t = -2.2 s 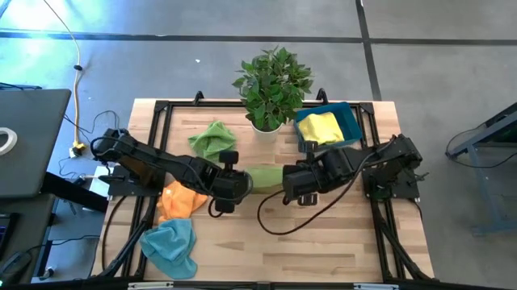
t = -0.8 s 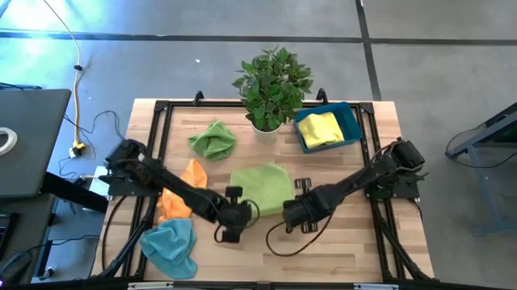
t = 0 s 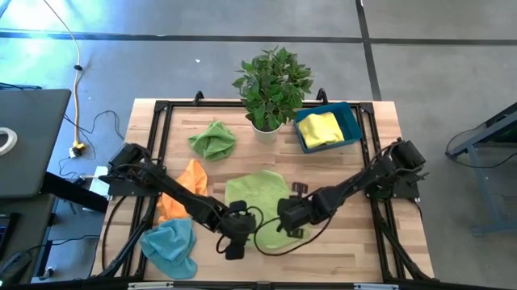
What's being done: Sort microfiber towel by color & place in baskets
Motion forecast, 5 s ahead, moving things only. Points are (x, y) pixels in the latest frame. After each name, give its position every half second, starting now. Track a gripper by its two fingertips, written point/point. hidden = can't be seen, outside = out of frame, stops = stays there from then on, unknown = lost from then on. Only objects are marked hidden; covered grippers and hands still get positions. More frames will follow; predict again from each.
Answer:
light green microfiber towel: (265, 209) (266, 210) (266, 210) (266, 210) (267, 208) (271, 206) (275, 205) stops
robot's left gripper: (250, 231)/(250, 240) (243, 216)/(244, 223) (243, 214)/(244, 220) (242, 214)/(244, 220) (237, 218)/(240, 223) (243, 203)/(244, 209) (243, 201)/(245, 207) (247, 204)/(249, 210) (252, 208)/(254, 213) (250, 211)/(253, 216) (246, 218)/(248, 223)
robot's right gripper: (286, 213)/(287, 207) (279, 202)/(280, 198) (284, 234)/(284, 230) (276, 203)/(277, 199) (279, 190)/(279, 186) (290, 201)/(290, 197) (295, 202)/(295, 198) (294, 197)/(295, 193) (288, 203)/(289, 199) stops

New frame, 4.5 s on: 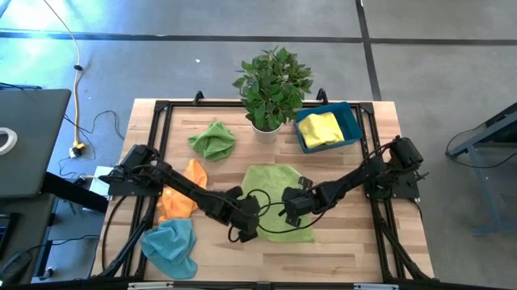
robot's left gripper: (250, 211)/(253, 216) (246, 218)/(248, 223) (238, 242)/(239, 248) (246, 246)/(246, 253) (249, 241)/(247, 251) (247, 243)/(246, 252) (244, 241)/(244, 247) stops
robot's right gripper: (287, 203)/(289, 200) (287, 204)/(288, 200) (287, 203)/(289, 199) (287, 203)/(289, 200) (287, 203)/(289, 200) (287, 204)/(288, 200) (287, 205)/(288, 201) (293, 221)/(294, 216) (309, 247)/(308, 239) (309, 249)/(308, 240) (308, 238)/(308, 236)

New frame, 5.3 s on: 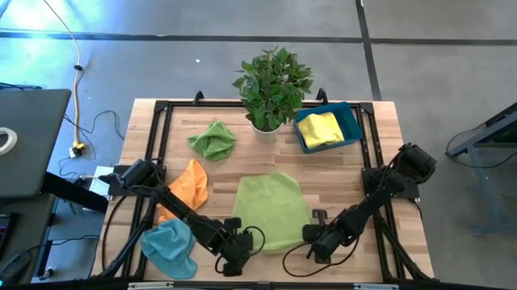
light green microfiber towel: (273, 213) (273, 223) (273, 216) (274, 209) (274, 202) (275, 198) (273, 197) (271, 197) (271, 197) (271, 202) (270, 203)
robot's left gripper: (242, 251)/(242, 251) (244, 260)/(244, 260) (238, 228)/(238, 228) (239, 207)/(239, 207) (243, 195)/(243, 195) (245, 186)/(245, 186) (245, 179)/(246, 182) (242, 191)/(244, 198) (241, 205)/(241, 212) (240, 224)/(241, 230) (247, 228)/(249, 235)
robot's right gripper: (310, 241)/(310, 241) (310, 247)/(310, 247) (304, 224)/(304, 224) (302, 203)/(302, 203) (300, 192)/(300, 192) (302, 189)/(302, 189) (301, 187)/(302, 183) (295, 199)/(297, 192) (299, 209)/(302, 203) (305, 208)/(308, 203) (308, 214)/(315, 207)

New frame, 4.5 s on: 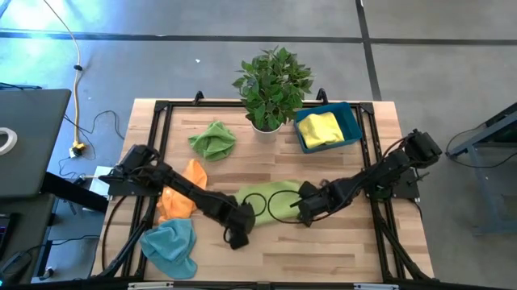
light green microfiber towel: (271, 202) (270, 203) (270, 205) (271, 204) (277, 203) (282, 203) (279, 206) (267, 209) (260, 210) (257, 210) (254, 211)
robot's left gripper: (240, 224)/(241, 230) (247, 228)/(249, 235) (237, 213)/(239, 220) (242, 216)/(244, 222) (244, 216)/(247, 222) (252, 226)/(255, 233) (266, 237)/(268, 244) (260, 236)/(260, 245) (247, 240)/(248, 250) (247, 239)/(248, 248) (248, 235)/(250, 245)
robot's right gripper: (305, 208)/(308, 203) (308, 214)/(315, 207) (303, 212)/(311, 211) (300, 207)/(307, 207) (305, 204)/(306, 204) (318, 195)/(318, 195) (302, 198)/(302, 198) (275, 218)/(275, 218) (281, 209)/(281, 209) (256, 218)/(256, 218) (245, 220)/(245, 220)

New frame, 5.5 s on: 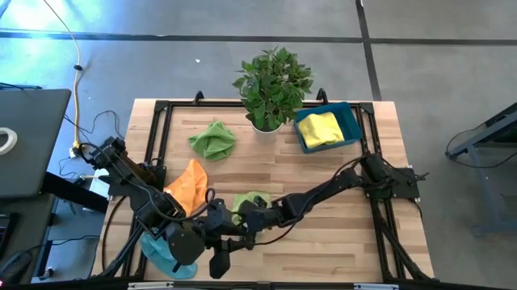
light green microfiber towel: (251, 212) (251, 212) (250, 212) (250, 213) (262, 210) (293, 197) (311, 168) (325, 147) (340, 135) (341, 127) (329, 129)
robot's left gripper: (248, 235)/(249, 244) (247, 235)/(249, 244) (247, 234)/(249, 243) (245, 232)/(247, 241) (245, 231)/(247, 240) (246, 230)/(247, 239) (255, 213)/(257, 222) (264, 192)/(265, 200) (264, 165)/(265, 174) (261, 147)/(263, 155) (262, 141)/(263, 149)
robot's right gripper: (236, 231)/(239, 222) (249, 237)/(250, 225) (244, 235)/(245, 224) (247, 233)/(248, 226) (253, 234)/(253, 233) (286, 199)/(287, 199) (317, 182)/(317, 182) (320, 146)/(320, 146) (341, 118)/(341, 118) (343, 106)/(343, 106) (316, 120)/(316, 120)

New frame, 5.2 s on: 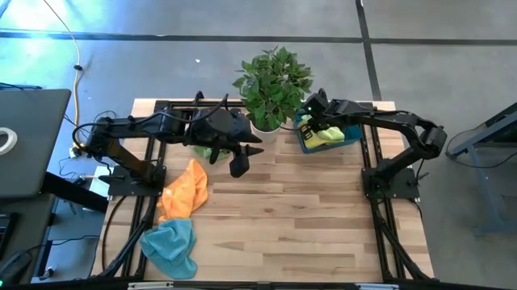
darker green microfiber towel: (212, 141) (212, 141) (212, 141) (212, 141) (221, 152) (230, 163) (239, 174) (248, 191) (254, 200) (255, 198) (257, 195)
robot's left gripper: (262, 142)/(263, 149) (246, 148)/(248, 155) (228, 144)/(230, 150) (213, 148)/(216, 153) (211, 151)/(213, 154) (226, 170)/(226, 171) (242, 186)/(242, 186) (247, 193)/(247, 193) (248, 197)/(248, 197) (242, 198)/(242, 198) (231, 192)/(231, 192)
robot's right gripper: (311, 125)/(312, 124) (312, 130)/(319, 125) (318, 136)/(325, 131) (313, 151)/(319, 145) (312, 152)/(319, 147) (299, 153)/(304, 146) (270, 169)/(273, 161) (253, 190)/(254, 181) (263, 188)/(265, 179) (271, 185)/(273, 178) (284, 178)/(284, 178)

